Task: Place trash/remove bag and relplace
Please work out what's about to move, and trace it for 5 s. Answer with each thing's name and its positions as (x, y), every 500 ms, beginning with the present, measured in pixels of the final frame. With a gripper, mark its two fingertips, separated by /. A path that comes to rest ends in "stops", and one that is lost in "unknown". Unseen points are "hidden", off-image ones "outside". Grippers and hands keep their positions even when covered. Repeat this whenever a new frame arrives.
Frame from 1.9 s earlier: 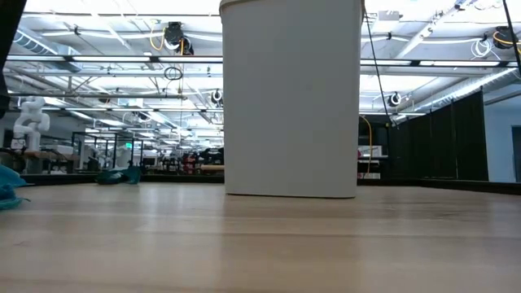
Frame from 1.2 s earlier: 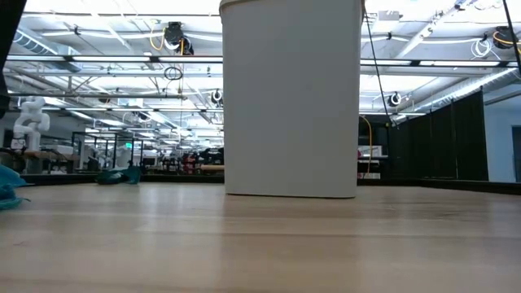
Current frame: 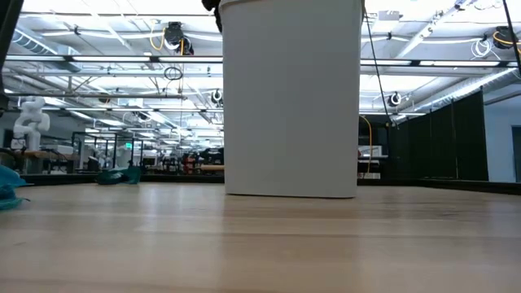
white plastic trash bin: (291, 94) (293, 94) (294, 94) (301, 97) (310, 100) stops
robot's left gripper: (242, 25)/(239, 15) (245, 37)/(243, 33) (247, 35)/(240, 33) (268, 48)/(266, 50) (265, 5)/(265, 5) outside outside outside outside outside outside

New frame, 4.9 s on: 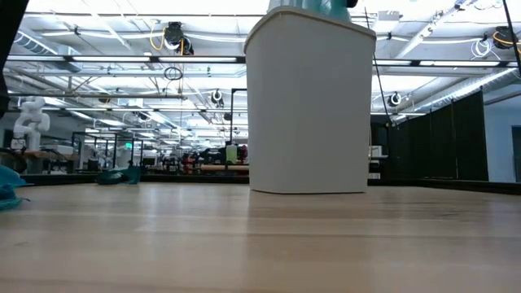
translucent teal bag of trash: (311, 85) (311, 85) (311, 85) (310, 85) (310, 85) (310, 85) (309, 82) (308, 80) (306, 77) (304, 68) (304, 60)

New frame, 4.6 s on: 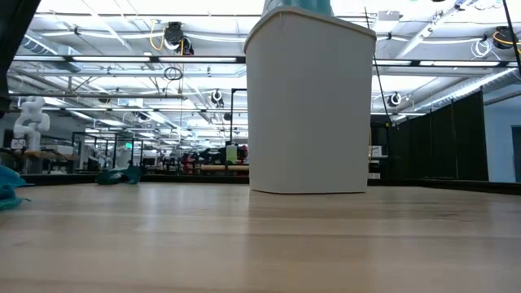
translucent teal bag of trash: (304, 67) (304, 59) (307, 44) (311, 30) (314, 16) (364, 12) (414, 8) (431, 20) (427, 44) (423, 72) (419, 102)
robot's left gripper: outside outside outside outside outside outside (288, 4)/outside (280, 21)/(280, 12) (275, 26)/(275, 17) (266, 25)/(265, 15) (259, 40)/(259, 32)

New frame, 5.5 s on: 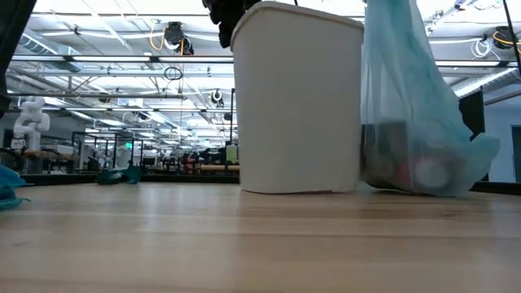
white plastic trash bin: (298, 98) (293, 98) (293, 98) (244, 107) (199, 102) (181, 106) (171, 109) stops
translucent teal bag of trash: (417, 116) (413, 116) (410, 116) (404, 116) (404, 116) (404, 116) (401, 112) (385, 92) (352, 102) (335, 93) (323, 88)
robot's left gripper: (245, 47)/(245, 39) outside (240, 15)/(231, 12) (230, 41)/(229, 41) (197, 30)/(196, 29) (185, 40)/(185, 39) (173, 43)/(172, 40) outside outside outside outside

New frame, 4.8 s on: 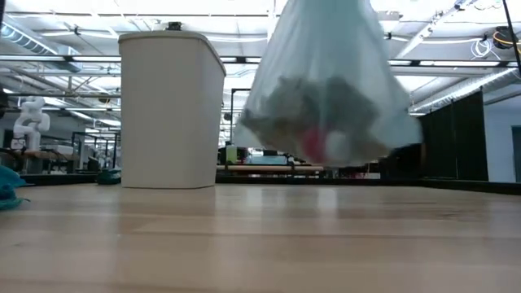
translucent teal bag of trash: (326, 88) (320, 89) (314, 90) (309, 91) (320, 93) (331, 94) (341, 91) (349, 90) (347, 93) (345, 94) (355, 84)

